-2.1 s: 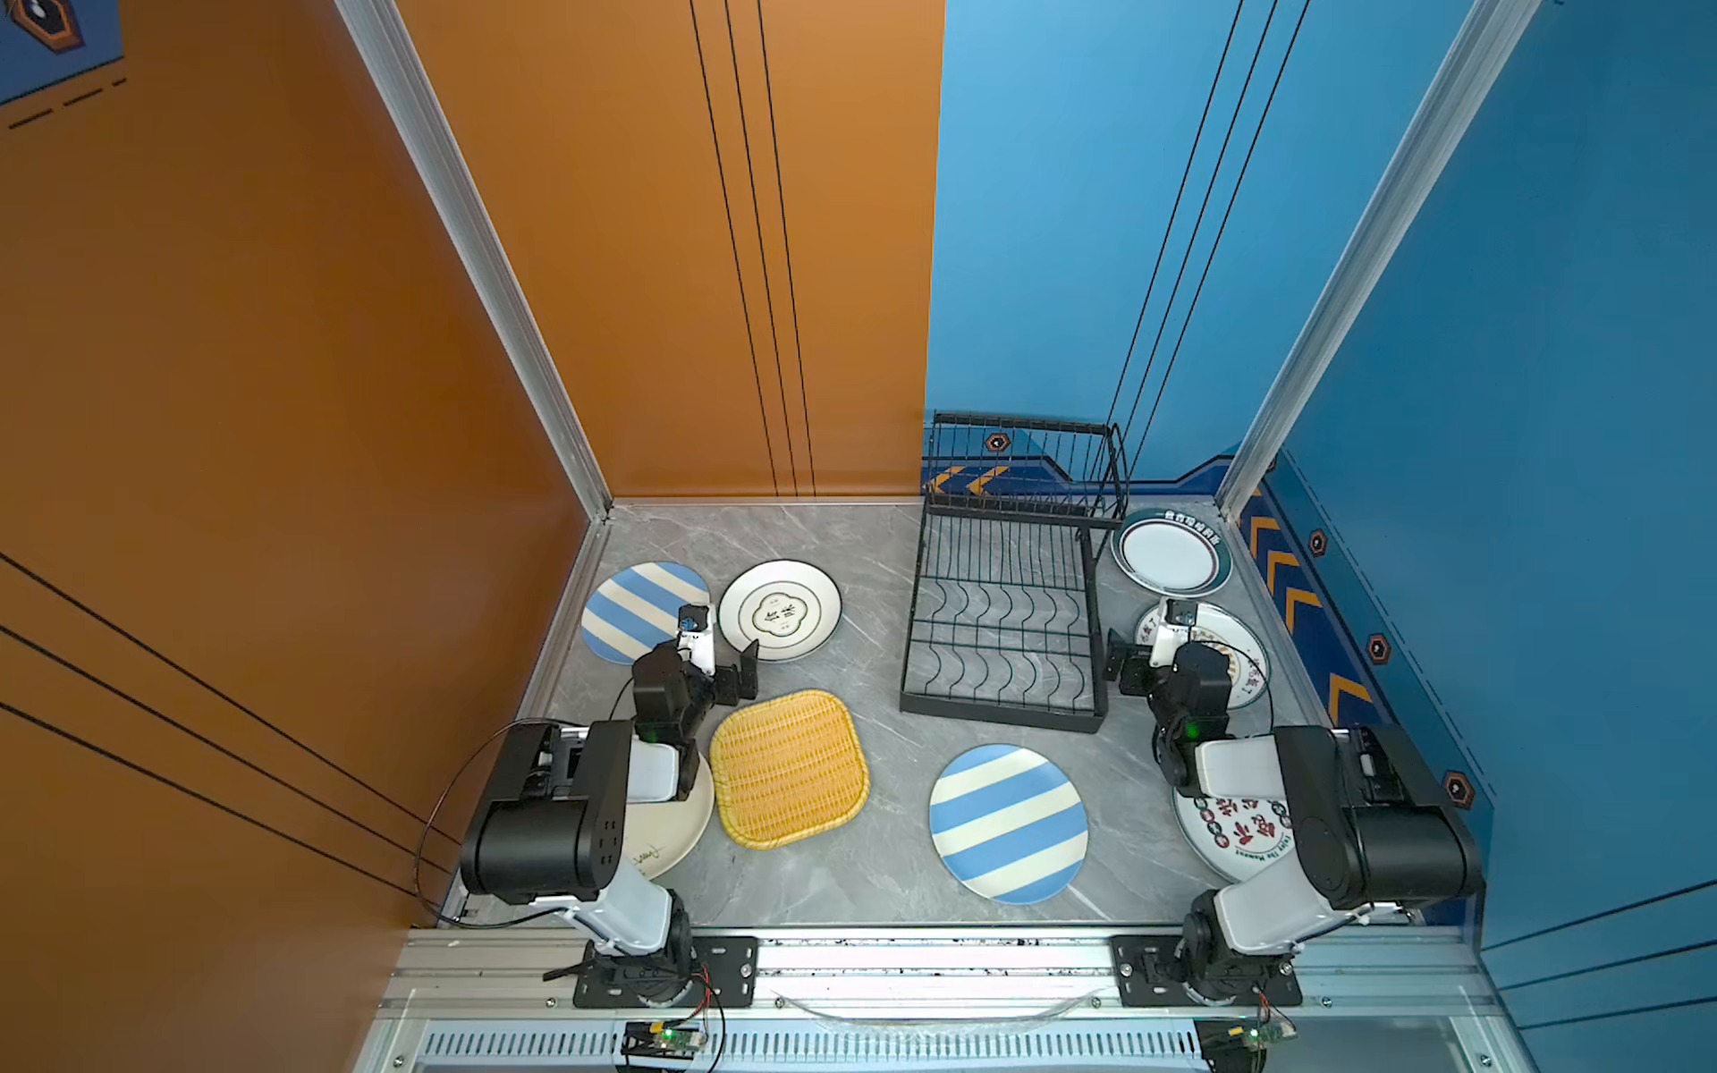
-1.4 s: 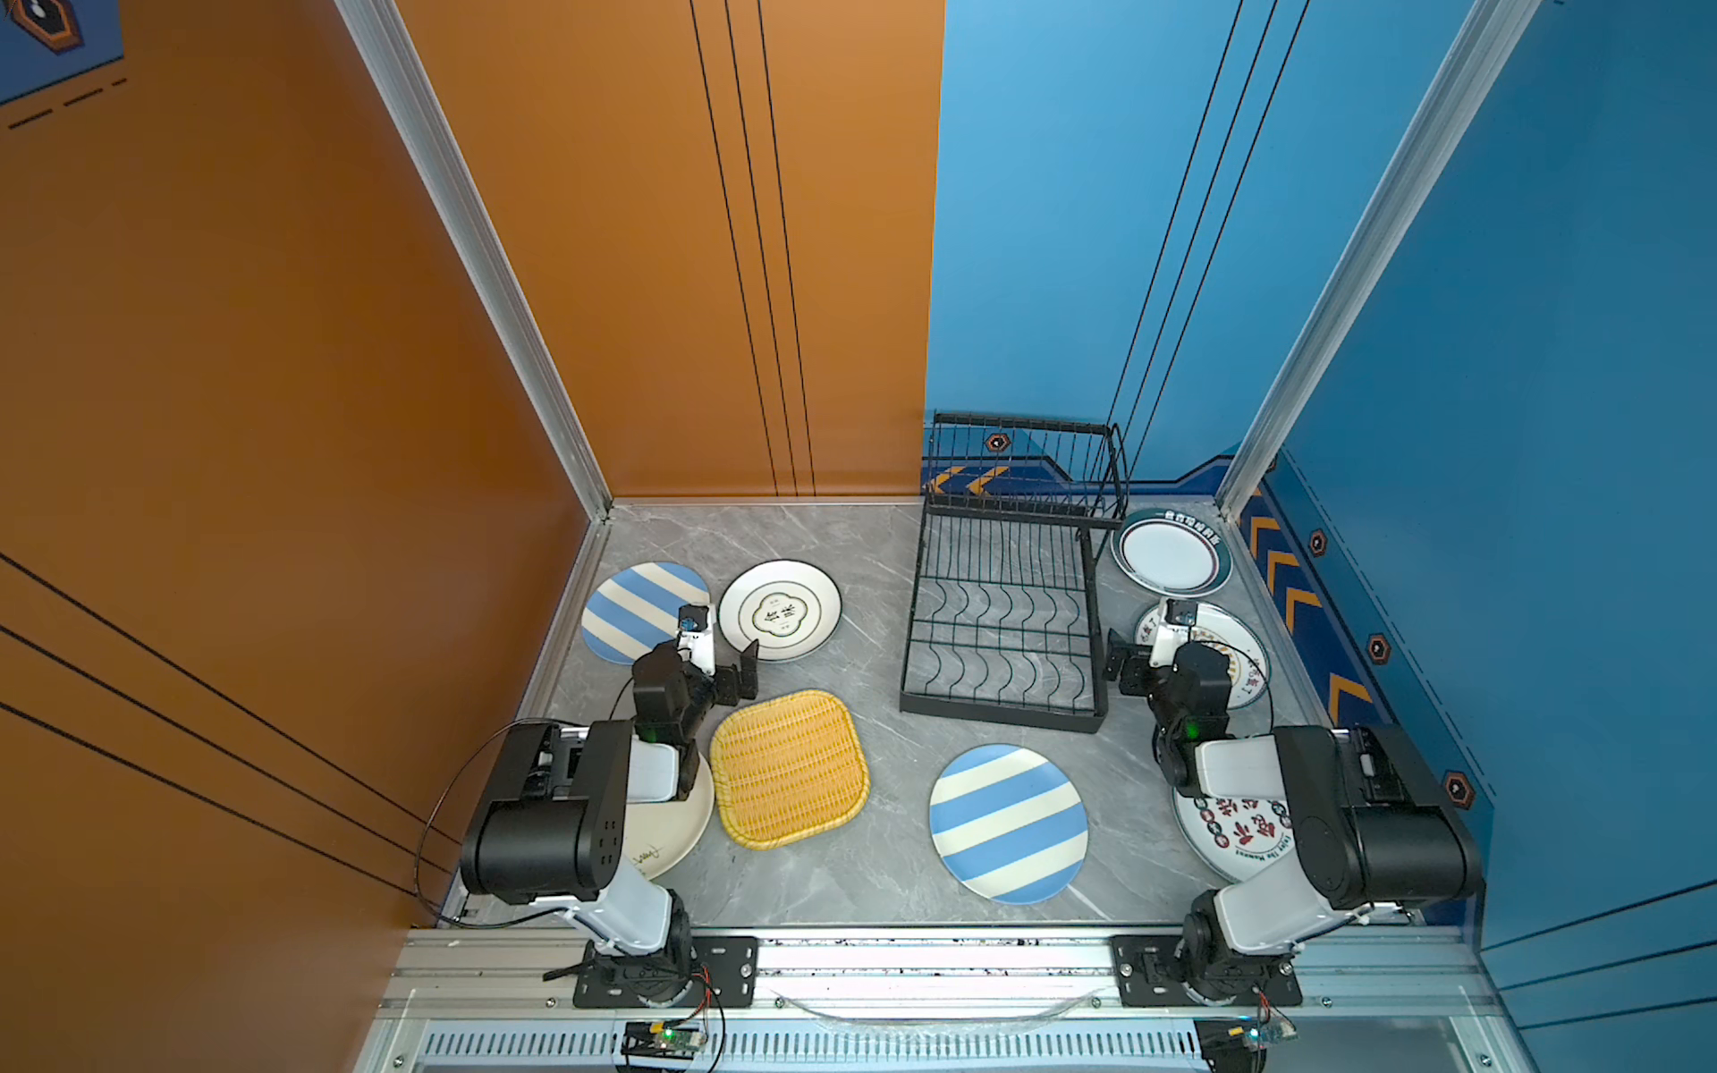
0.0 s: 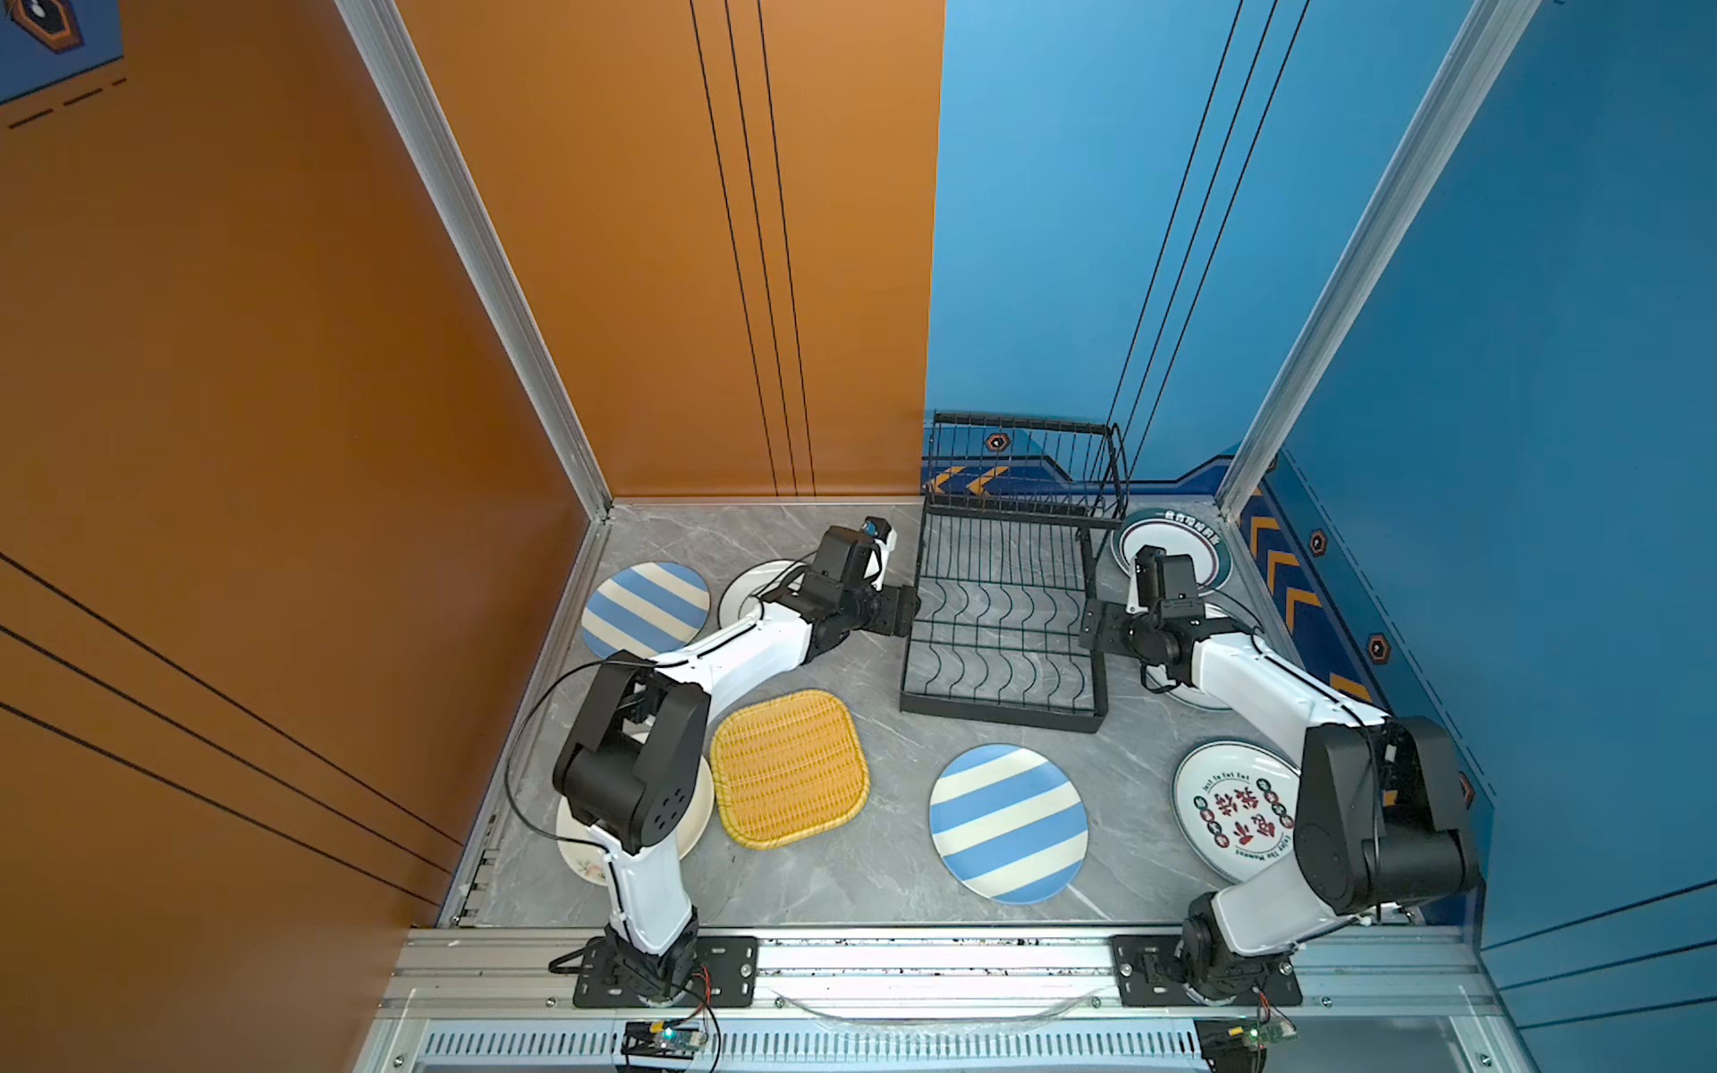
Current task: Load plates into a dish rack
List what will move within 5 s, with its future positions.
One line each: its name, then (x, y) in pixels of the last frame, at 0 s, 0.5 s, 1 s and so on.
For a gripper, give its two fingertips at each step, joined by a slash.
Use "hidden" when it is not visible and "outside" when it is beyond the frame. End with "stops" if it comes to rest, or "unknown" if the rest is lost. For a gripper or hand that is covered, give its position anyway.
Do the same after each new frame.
black wire dish rack: (1011, 571) (1011, 571) (1011, 571) (1001, 577) (970, 569) (952, 566) stops
robot's left gripper: (873, 594)/(920, 604) (895, 627)/(922, 631) (906, 631)/(918, 632) (897, 632)/(902, 632) (870, 641)/(875, 640) (860, 645)/(865, 645) (856, 652)/(891, 649) (890, 677)/(935, 684) (918, 740)/(962, 750) (912, 787)/(956, 796) (906, 798)/(949, 805)
robot's right gripper: (1084, 622)/(1147, 635) (1077, 634)/(1135, 650) (1077, 647)/(1104, 655) (1075, 647)/(1080, 648) (1043, 627)/(1048, 628) (1029, 619)/(1034, 619) (1018, 621)/(1051, 623) (1056, 664)/(1114, 674) (1048, 782)/(1110, 803) (1030, 797)/(1089, 822) (995, 781)/(1050, 801)

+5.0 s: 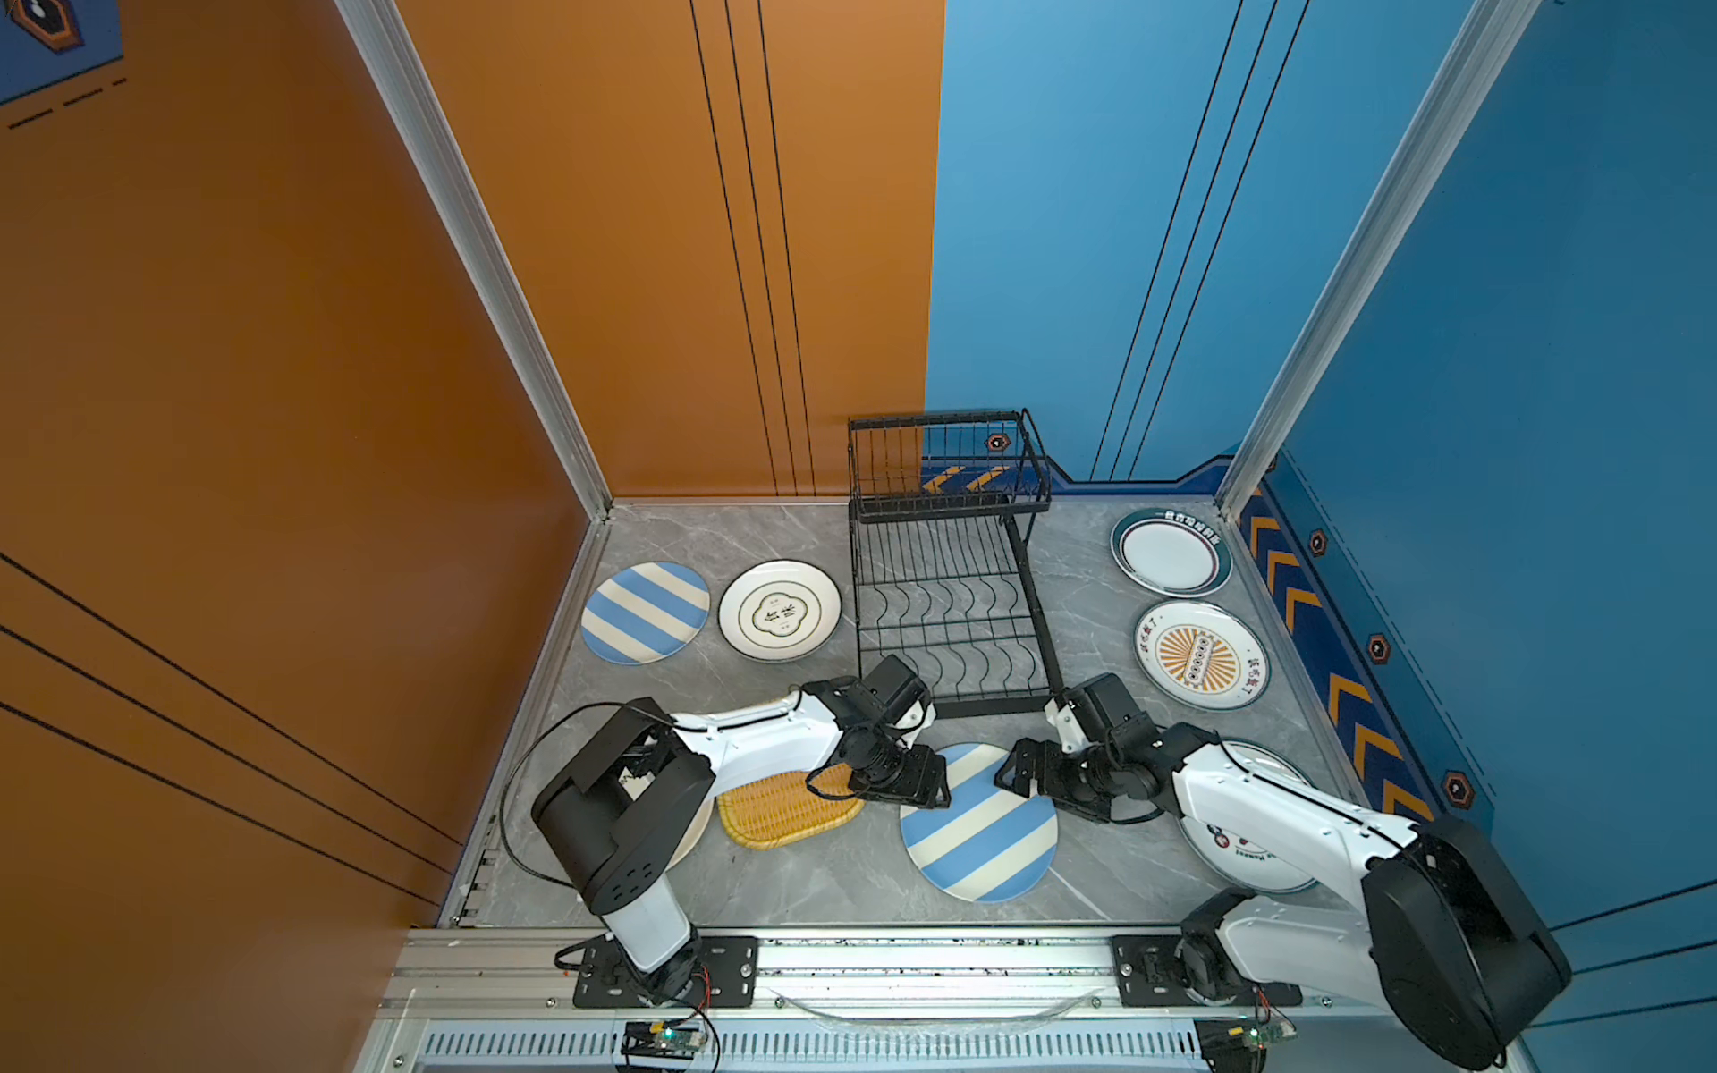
blue striped plate: (979, 821) (979, 821) (979, 821) (979, 821) (987, 821) (991, 821) (992, 814) (1027, 771) (1060, 631) (1068, 496) (1060, 410)
robot's left gripper: (905, 799)/(949, 804) (898, 804)/(941, 810) (890, 810)/(934, 812) (905, 810)/(943, 811) (910, 809)/(944, 810) (919, 805)/(954, 805) (911, 799)/(956, 796) (907, 759)/(959, 756) (880, 727)/(939, 719) (866, 711)/(926, 700) (866, 689)/(925, 677)
robot's right gripper: (997, 782)/(1051, 802) (1021, 809)/(1072, 830) (1013, 804)/(1059, 826) (1007, 803)/(1049, 823) (1002, 805)/(1038, 824) (1013, 818)/(1035, 830) (1016, 806)/(1019, 807) (1058, 792)/(1062, 793) (1097, 645)/(1101, 645) (1102, 485)/(1107, 486) (1084, 413)/(1089, 414)

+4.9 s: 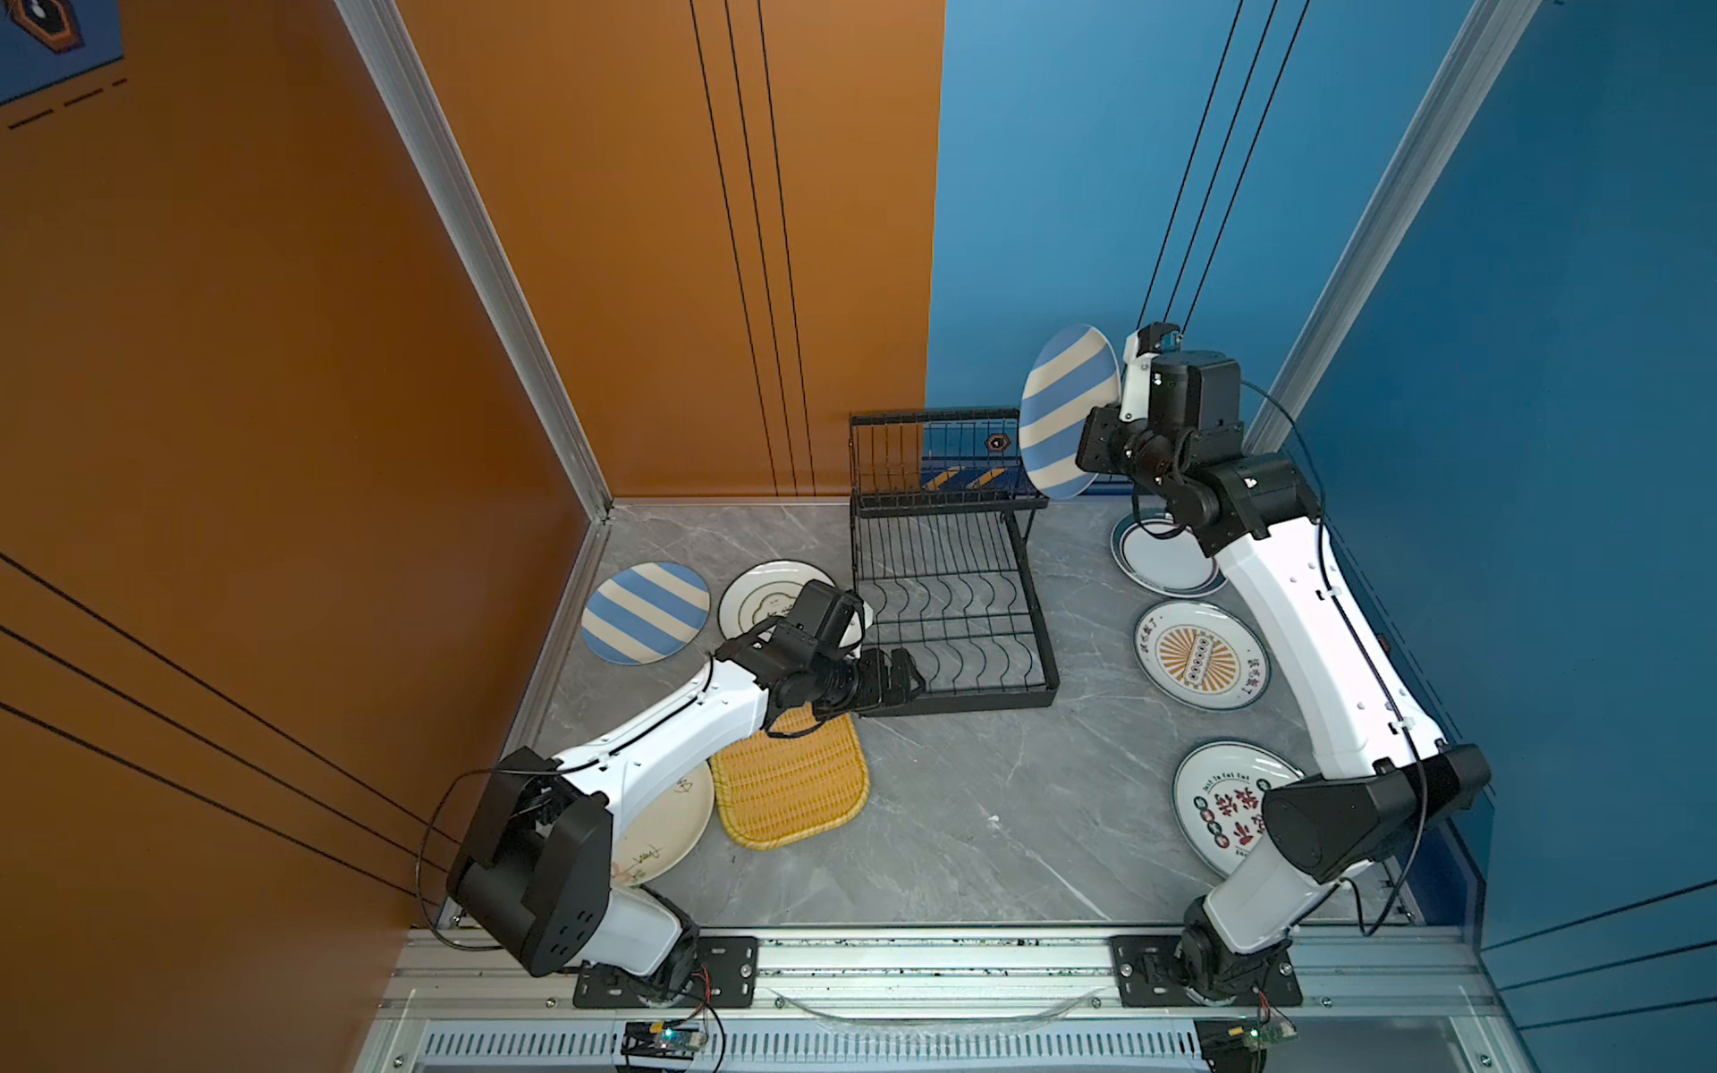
blue striped plate: (1068, 413) (1038, 402) (1044, 397) (1034, 414) stops
robot's left gripper: (864, 698)/(923, 686) (865, 691)/(922, 677) (864, 688)/(921, 674) (864, 688)/(921, 675) (862, 686)/(919, 673) (854, 685)/(910, 669) (804, 686)/(866, 668) (743, 699)/(793, 683) (765, 675)/(800, 669) (774, 685)/(806, 681) (797, 715)/(830, 711)
robot's right gripper: (1092, 420)/(1096, 421) (1057, 408)/(1062, 409) (1062, 403)/(1067, 403) (1056, 420)/(1061, 420) (1035, 433)/(1055, 432) (1011, 439)/(1061, 436) (1024, 450)/(1094, 451) (1044, 559)/(1116, 562) (1059, 600)/(1131, 607) stops

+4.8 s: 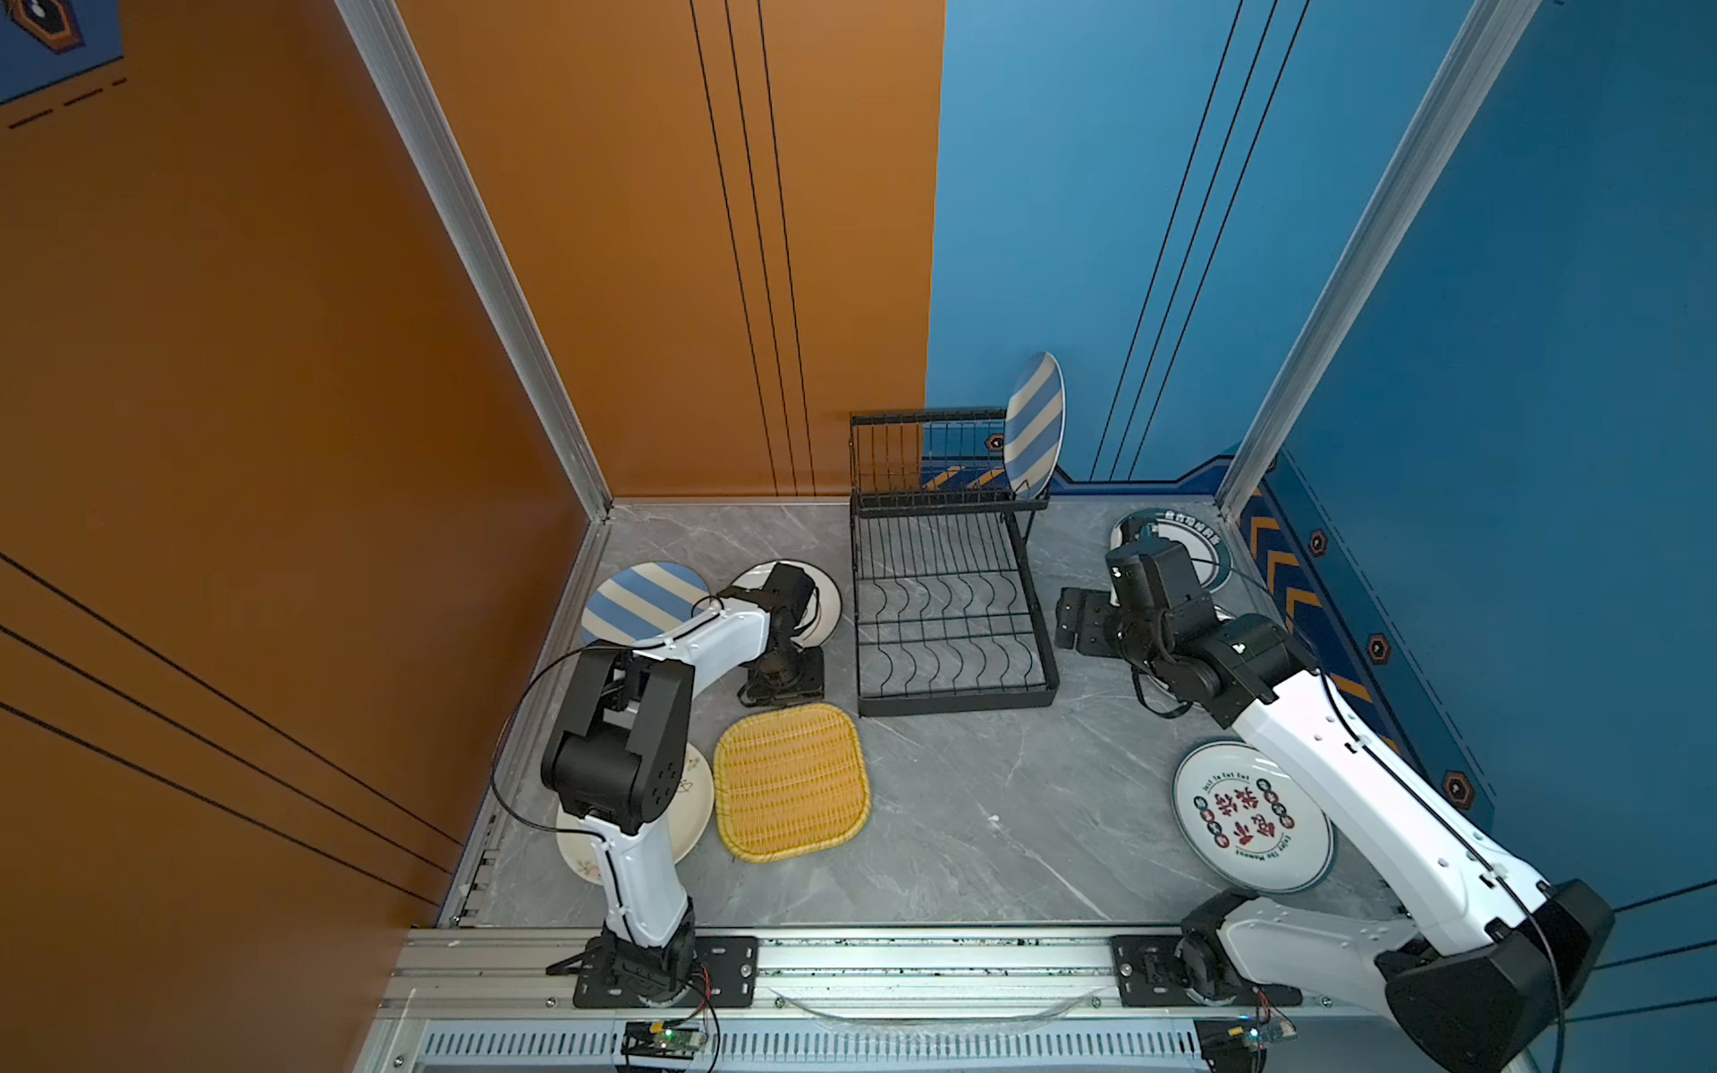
yellow woven square plate: (791, 781) (794, 802) (794, 802) (794, 802) (816, 811) (833, 816) (845, 818) (878, 820) (899, 821) (905, 821) (913, 819)
robot's left gripper: (788, 703)/(821, 699) (799, 721)/(842, 715) (733, 742)/(796, 721) (719, 756)/(783, 734) (740, 781)/(804, 758) (763, 792)/(828, 770) (756, 816)/(816, 795) (810, 806)/(860, 794) (827, 807)/(873, 796) (834, 810)/(871, 800) (845, 814)/(878, 806)
robot's right gripper: (1059, 608)/(1132, 615) (1057, 612)/(1130, 620) (1051, 619)/(1126, 627) (1050, 620)/(1125, 627) (1052, 619)/(1127, 627) (1043, 631)/(1116, 637) (1026, 658)/(1096, 664) (1021, 683)/(1086, 690) (985, 751)/(1041, 758) (956, 800)/(1001, 810) (936, 792)/(973, 803)

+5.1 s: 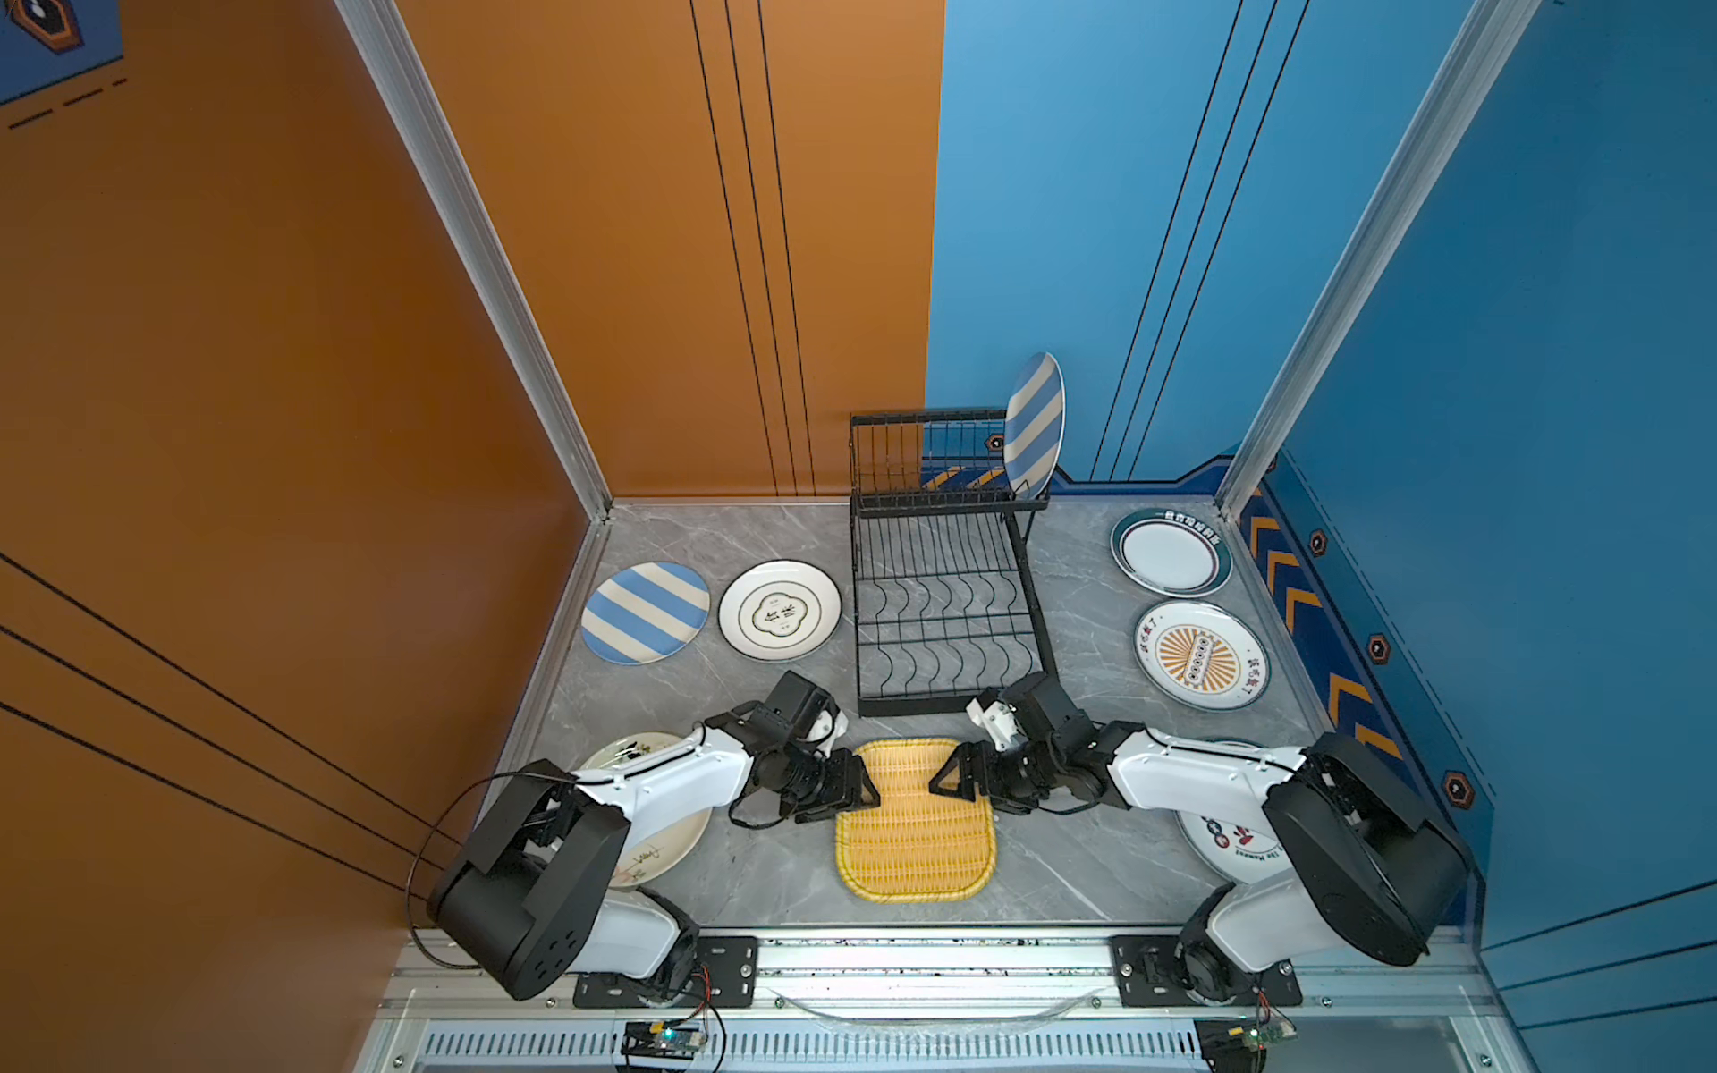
yellow woven square plate: (915, 818) (919, 818) (922, 817) (951, 801) (985, 718) (1009, 573) (1012, 449) (1000, 391) (1005, 381) (1015, 384) (1015, 394)
robot's left gripper: (846, 815)/(880, 806) (857, 814)/(889, 805) (856, 813)/(894, 803) (835, 806)/(886, 790) (811, 771)/(868, 752) (813, 736)/(869, 717) (814, 725)/(870, 705) stops
robot's right gripper: (931, 791)/(966, 802) (934, 804)/(958, 811) (944, 803)/(954, 806) (971, 796)/(975, 797) (1011, 712)/(1016, 713) (1038, 560)/(1044, 560) (1038, 447)/(1045, 448) (1025, 384)/(1032, 385) (1026, 384)/(1032, 384) (1038, 382)/(1045, 383) (1041, 392)/(1048, 393)

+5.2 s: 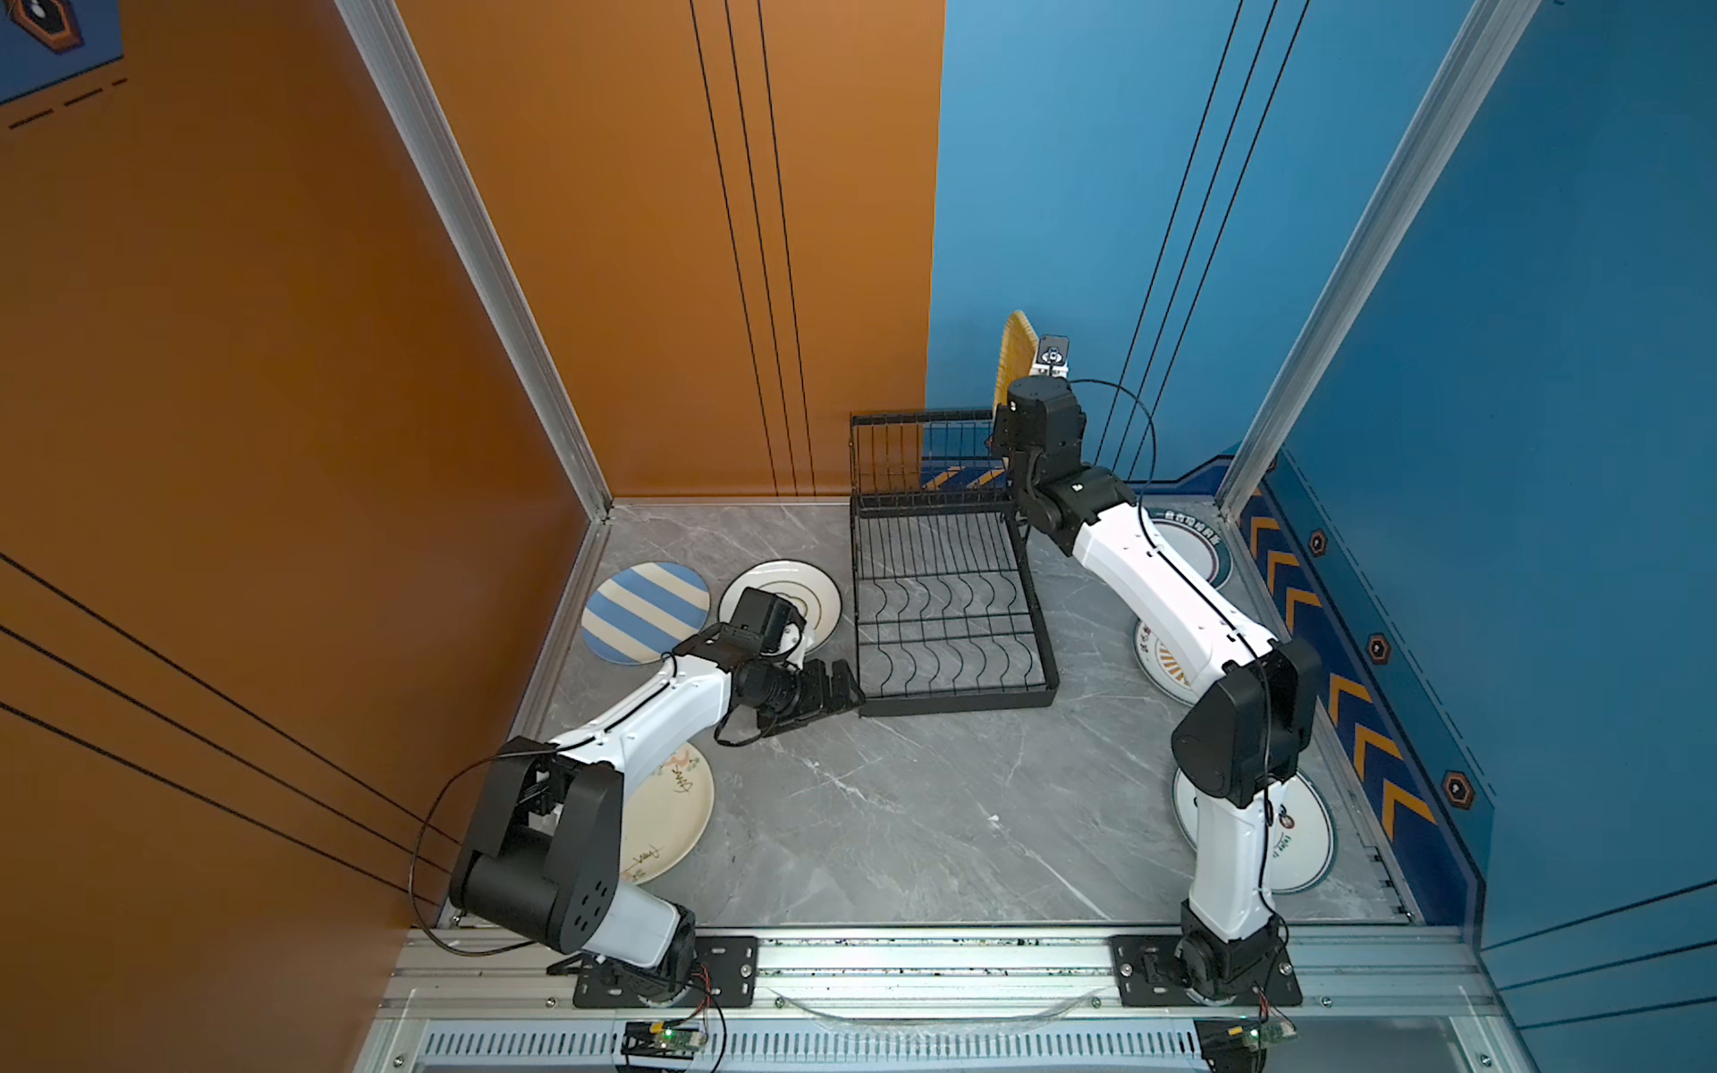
white plate with red characters: (1253, 815) (1253, 815) (1253, 815) (1253, 815) (1253, 815) (1253, 815) (1253, 815) (1253, 815) (1244, 813) (1222, 806) (1141, 803)
robot's right gripper: (1037, 398)/(1044, 398) (1031, 415)/(1037, 416) (1021, 414)/(1047, 418) (1017, 407)/(1065, 414) (1052, 505)/(1113, 518) (1184, 637)/(1249, 678) (1270, 723)/(1324, 788) (1298, 751)/(1349, 820) (1298, 758)/(1347, 827) (1263, 745)/(1311, 811) (1160, 734)/(1213, 789)

